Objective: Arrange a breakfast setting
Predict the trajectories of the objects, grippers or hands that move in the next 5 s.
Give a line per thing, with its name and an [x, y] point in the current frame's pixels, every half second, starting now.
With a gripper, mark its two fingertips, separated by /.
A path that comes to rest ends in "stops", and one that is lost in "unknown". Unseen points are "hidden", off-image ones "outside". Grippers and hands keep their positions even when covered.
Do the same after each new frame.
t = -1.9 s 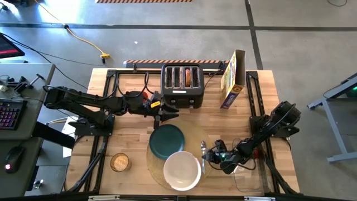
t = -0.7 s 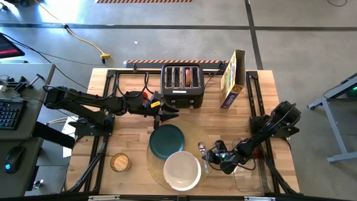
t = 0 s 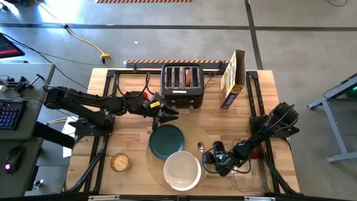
robot's right gripper: [203, 158]/[204, 158] [203, 157]/[205, 157] [203, 158]/[204, 158] [202, 160]/[204, 160] [204, 154]/[206, 153] [208, 139]/[209, 137] [209, 130]/[210, 128] [207, 136]/[207, 134] [201, 141]/[200, 139] [198, 143]/[197, 142] [199, 145]/[199, 143]

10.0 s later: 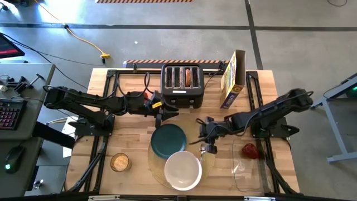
robot's left gripper: [178, 110]/[179, 114] [174, 111]/[173, 115] [158, 102]/[157, 107] [155, 100]/[155, 104] stops
robot's right gripper: [198, 140]/[198, 138] [201, 122]/[201, 120] [205, 112]/[205, 110] [201, 100]/[202, 98] [195, 86]/[197, 82] [193, 69]/[197, 65] [185, 58]/[189, 55] [184, 60]/[188, 58] [185, 68]/[189, 66] [186, 71]/[191, 69] [186, 73]/[190, 72]

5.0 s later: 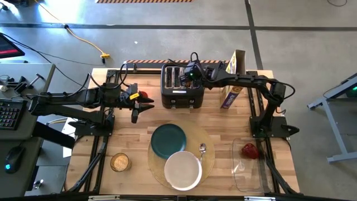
bagel half: [187, 78] hidden hidden hidden hidden [189, 76] [188, 73] [185, 83] [180, 101] [175, 117] [170, 130]
robot's right gripper: [186, 73]/[190, 72] [185, 73]/[189, 71] [184, 75]/[188, 74] [186, 74]/[187, 74] [187, 72]/[188, 72] [189, 67]/[190, 67] [190, 65]/[191, 65] [187, 75]/[187, 75] [181, 96]/[181, 95] [175, 114]/[176, 113] [169, 127]/[169, 126]

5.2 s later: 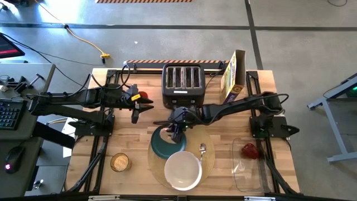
bagel half: [168, 135] [165, 141] [164, 141] [163, 140] [162, 140] [163, 139] stops
robot's left gripper: [153, 103]/[153, 107] [153, 103]/[153, 107] [153, 103]/[153, 107] [153, 103]/[153, 107] [153, 103]/[153, 107] [153, 102]/[153, 107] [153, 103]/[153, 107] [153, 103]/[153, 107] [153, 103]/[153, 107] [152, 103]/[153, 107] [145, 108]/[145, 112]
robot's right gripper: [167, 131]/[167, 130] [162, 137]/[162, 136] [160, 137]/[160, 137] [160, 136]/[160, 136] [161, 134]/[161, 134] [162, 132]/[163, 130] [162, 131]/[163, 129] [161, 131]/[163, 127] [171, 135]/[172, 131] [184, 137]/[186, 133] [193, 133]/[194, 129]

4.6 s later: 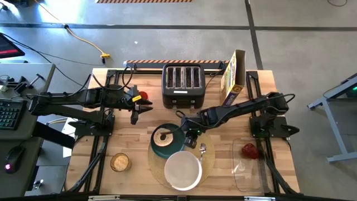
robot's left gripper: [152, 104]/[152, 108] [144, 110]/[144, 114] [143, 117]/[142, 121] [144, 120]/[143, 124] [144, 123]/[143, 127] stops
robot's right gripper: [186, 137]/[187, 133] [193, 131]/[195, 127] [198, 127]/[199, 123] [209, 120]/[211, 116] [216, 120]/[218, 116] [217, 123]/[219, 118] [221, 123]/[223, 118] [231, 124]/[233, 119] [237, 133]/[240, 128] [245, 143]/[248, 139] [251, 150]/[255, 144]

